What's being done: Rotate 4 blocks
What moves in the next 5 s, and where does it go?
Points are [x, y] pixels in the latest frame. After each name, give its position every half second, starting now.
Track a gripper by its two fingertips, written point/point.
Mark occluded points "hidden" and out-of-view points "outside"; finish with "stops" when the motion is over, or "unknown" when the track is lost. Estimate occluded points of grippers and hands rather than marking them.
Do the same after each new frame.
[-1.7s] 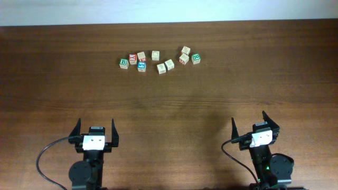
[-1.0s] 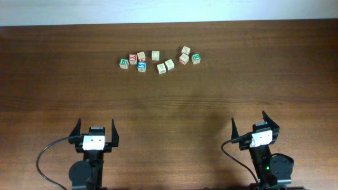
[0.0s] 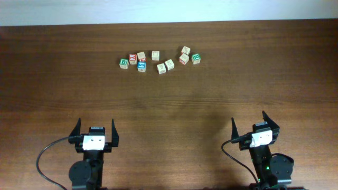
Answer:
robot's left gripper: [82, 119]/[112, 120] [82, 119]/[112, 120] [82, 119]/[112, 120] [82, 119]/[112, 120] [82, 119]/[112, 120] [74, 109]/[106, 108] [72, 73]/[105, 74] [73, 70]/[105, 71] [73, 66]/[105, 65] [78, 62]/[107, 57] [77, 62]/[106, 57]
robot's right gripper: [233, 118]/[262, 112] [233, 118]/[262, 112] [233, 118]/[262, 112] [233, 118]/[262, 112] [236, 116]/[265, 110] [236, 111]/[265, 104] [227, 84]/[253, 76] [223, 81]/[248, 73] [223, 66]/[247, 63] [184, 56]/[206, 51] [174, 59]/[194, 56]

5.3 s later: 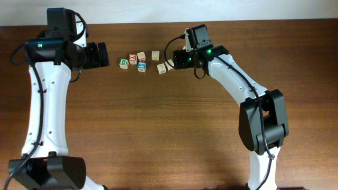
wooden block with red side markings: hidden hidden hidden hidden [199, 96] [198, 101] [197, 108] [196, 110] [196, 110] [197, 111] [199, 112]
green letter R block: hidden hidden hidden hidden hidden hidden [196, 59] [196, 59] hidden [190, 86] [189, 108]
robot's right gripper: [174, 60]/[193, 57] [174, 57]/[190, 56] [173, 56]/[187, 52] [177, 59]/[183, 57] [188, 82]/[194, 81] [197, 108]/[203, 107] [193, 101]/[201, 100] [190, 50]/[201, 48] [192, 58]/[197, 57] [182, 93]/[187, 93] [185, 108]/[192, 108]

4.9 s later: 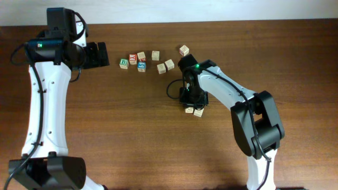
plain wooden letter block: [170, 64] [170, 64] [170, 64] [170, 64] hidden hidden [176, 108] [178, 112] stops
plain wooden letter block: [161, 69] [161, 69] [161, 69] [161, 69] [161, 69] [161, 69] [161, 69] [161, 69] [161, 72] [163, 92] [167, 114]
robot's right gripper: [186, 108]/[191, 108] [181, 101]/[191, 101] [169, 45]/[181, 41] [162, 57]/[173, 54] [166, 68]/[176, 65] [170, 77]/[176, 76] [172, 109]/[178, 108] [159, 80]/[170, 78] [157, 66]/[166, 64] [158, 93]/[164, 92] [161, 113]/[170, 111]

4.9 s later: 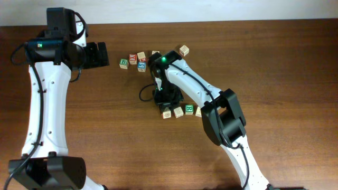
wooden block with red side markings: [200, 112] [200, 112] [200, 112] [200, 112] [200, 112] [200, 113] [199, 114] [196, 115] [189, 115] stops
green letter R block: [189, 109] [189, 109] [189, 110] [189, 111] [188, 112] [187, 113] [187, 114] [187, 114] [180, 114] stops
plain wooden letter block: [178, 112] [179, 112] [179, 112] [179, 112] [179, 112] [179, 112] [179, 112] [179, 112] [172, 113] stops
robot's right gripper: [162, 113]/[168, 112] [163, 78]/[174, 77] [196, 96]/[197, 96] [192, 107]/[193, 107] [187, 108]/[187, 108] [201, 100]/[201, 100] [196, 110]/[196, 110] [208, 118]/[208, 118] [193, 115]/[193, 115] [191, 91]/[191, 91] [176, 84]/[176, 84]

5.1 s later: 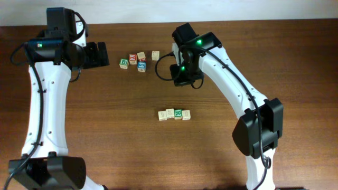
robot's right gripper: [178, 83]/[178, 83] [173, 83]/[173, 83] [168, 87]/[168, 87] [168, 107]/[169, 107] [165, 103]/[167, 103] [197, 83]/[198, 83] [189, 126]/[190, 126] [186, 123]/[187, 123] [186, 122]/[187, 122] [193, 109]/[193, 109] [190, 113]/[190, 113]

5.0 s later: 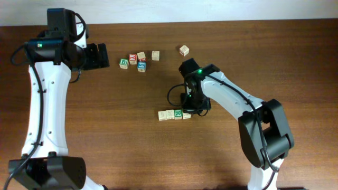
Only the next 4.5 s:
robot's left gripper: [77, 64]/[106, 59] [77, 64]/[106, 59] [77, 64]/[106, 59] [132, 101]/[132, 101] [158, 116]/[158, 116] [156, 118]/[156, 118] [159, 118]/[159, 118] stops
robot's right gripper: [190, 113]/[190, 113] [193, 113]/[193, 113] [190, 114]/[191, 114] [207, 98]/[208, 98] [200, 103]/[200, 103] [201, 105]/[201, 105] [196, 113]/[196, 113] [194, 115]/[194, 115] [192, 115]/[192, 115] [191, 116]/[191, 116]

